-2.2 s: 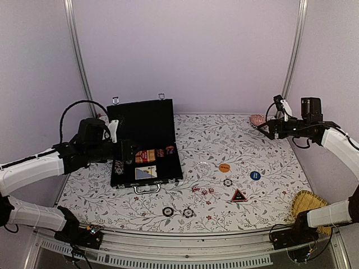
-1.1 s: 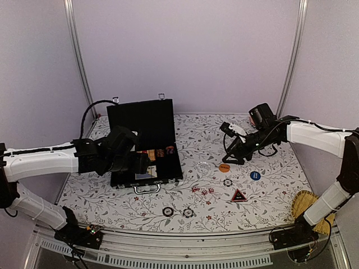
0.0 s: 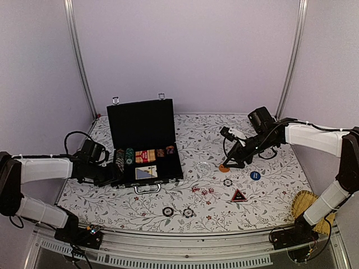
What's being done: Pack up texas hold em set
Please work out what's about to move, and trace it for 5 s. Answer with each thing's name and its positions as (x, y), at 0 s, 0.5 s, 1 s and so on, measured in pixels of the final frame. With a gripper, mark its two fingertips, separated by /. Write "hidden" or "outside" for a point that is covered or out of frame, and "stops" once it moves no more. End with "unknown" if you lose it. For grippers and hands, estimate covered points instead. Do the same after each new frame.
clear round dealer button: (203, 167) (203, 167) (203, 167) (203, 167) (203, 167) (203, 167) (203, 167) (201, 162) (181, 160) (162, 164) (157, 170)
left gripper: (120, 177)/(119, 173) (129, 173)/(128, 169) (136, 163)/(135, 158) (147, 169)/(146, 164) (151, 169)/(150, 165) (152, 170)/(151, 166) (152, 171)/(151, 167) (150, 170)/(149, 166) (139, 166)/(138, 162) (130, 164)/(129, 159) (128, 165)/(127, 161)
right gripper: (223, 165)/(238, 168) (221, 163)/(235, 164) (218, 157)/(229, 158) (207, 168)/(215, 167) (202, 172)/(208, 172) (200, 175)/(205, 174) (199, 173)/(204, 173) (198, 166)/(202, 166) (177, 163)/(181, 163) (158, 167)/(164, 167) (153, 172)/(159, 173)

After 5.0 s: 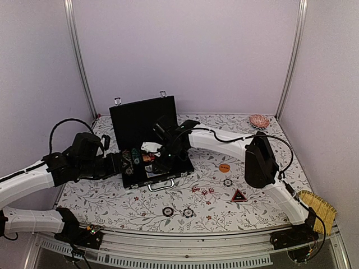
black poker case: (150, 142) (150, 142) (150, 142) (150, 142) (157, 141) (165, 141) (175, 141) stops
clear round dealer button: (157, 170) (156, 169) (156, 169) (156, 169) (162, 168) (169, 168) (177, 169) stops
left gripper: (128, 165)/(127, 161) (127, 166)/(126, 162) (125, 172)/(124, 167) (126, 177)/(125, 172) (132, 178)/(131, 174) (141, 179)/(140, 174) (148, 176)/(148, 172) (151, 173)/(150, 168) (150, 168)/(149, 164) (148, 170)/(148, 165) (148, 171)/(147, 166)
right gripper: (153, 172)/(159, 173) (152, 173)/(160, 175) (185, 149)/(194, 151) (187, 158)/(194, 159) (192, 160)/(199, 161) (201, 160)/(206, 161) (210, 164)/(216, 165) (218, 173)/(226, 173) (235, 198)/(242, 196) (236, 201)/(243, 199) (236, 201)/(243, 200)

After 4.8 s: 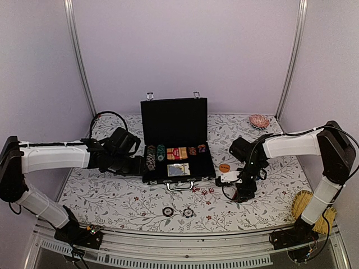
black and red triangular all-in marker: (238, 197) (238, 195) (233, 187) (206, 162) (180, 154) (176, 156) (176, 155) hidden (177, 152) stops
left gripper: (148, 170)/(147, 166) (148, 171)/(147, 166) (148, 172)/(147, 167) (145, 172)/(144, 168) (143, 173)/(142, 170) (141, 174)/(141, 171) (141, 174)/(141, 171) (142, 174)/(141, 171) (148, 170)/(147, 166) (158, 168)/(157, 164) (165, 173)/(165, 169)
right gripper: (236, 202)/(243, 201) (236, 200)/(242, 199) (231, 191)/(237, 191) (202, 166)/(208, 166) (176, 158)/(182, 159) (173, 160)/(179, 161) (173, 160)/(179, 161) (176, 161)/(185, 162) (197, 157)/(207, 158) (224, 163)/(234, 165) (223, 172)/(231, 171)

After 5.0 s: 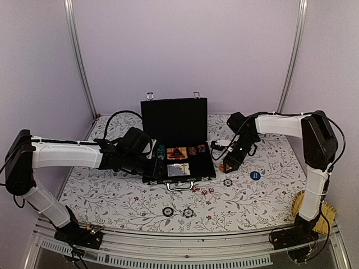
orange big blind button: (224, 168) (224, 168) (224, 168) (224, 168) (224, 168) (221, 163) (198, 146) (182, 149) (179, 152) stops
left gripper: (165, 173)/(165, 169) (165, 173)/(165, 169) (165, 173)/(165, 169) (165, 173)/(165, 169) (165, 173)/(165, 169) (163, 174)/(163, 170) (158, 173)/(158, 169) (155, 174)/(155, 170) stops
right gripper: (223, 172)/(231, 171) (221, 171)/(228, 171) (221, 171)/(226, 172) (220, 171)/(226, 172) (221, 171)/(225, 172) (217, 167)/(222, 167) (195, 150)/(200, 151) (178, 151)/(183, 152) (175, 155)/(180, 156) stops

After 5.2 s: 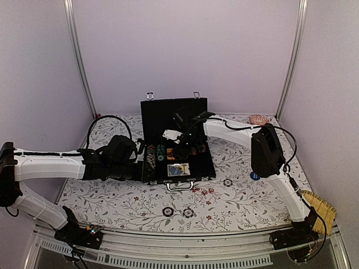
blue small blind button: (255, 175) (255, 175) (255, 175) (255, 175) (255, 175) (255, 175) (255, 175) (253, 173) (237, 164) (197, 159) (183, 165)
left gripper: (154, 176)/(154, 172) (154, 174)/(154, 170) (160, 170)/(160, 166) (167, 168)/(167, 164) (170, 168)/(170, 164) (171, 168)/(171, 164) (171, 168)/(171, 165) (171, 169)/(171, 165) (167, 168)/(167, 164) (158, 168)/(158, 164) (153, 169)/(153, 165)
right gripper: (173, 156)/(179, 157) (186, 155)/(194, 157) (221, 166)/(230, 166) (247, 174)/(254, 174) (252, 178)/(259, 178) (251, 179)/(258, 179) (251, 179)/(257, 179) (250, 176)/(255, 177) (233, 167)/(238, 168) (193, 162)/(198, 163) (178, 167)/(184, 169)

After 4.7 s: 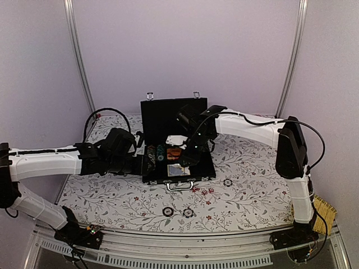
blue small blind button: (185, 163) (181, 166) (178, 168) (177, 169) (177, 169) (177, 169) hidden hidden hidden hidden hidden
left gripper: (154, 169)/(154, 165) (153, 169)/(153, 166) (152, 170)/(152, 166) (155, 172)/(155, 168) (159, 174)/(159, 170) (166, 179)/(167, 175) (186, 200)/(189, 196) (195, 204)/(200, 200) (194, 195)/(200, 191) (194, 193)/(198, 191) (196, 196)/(202, 194)
right gripper: (181, 166)/(186, 167) (177, 168)/(182, 170) (173, 171)/(179, 172) (188, 169)/(195, 170) (206, 165)/(214, 166) (227, 161)/(237, 163) (241, 157)/(253, 162) (246, 157)/(259, 163) stops

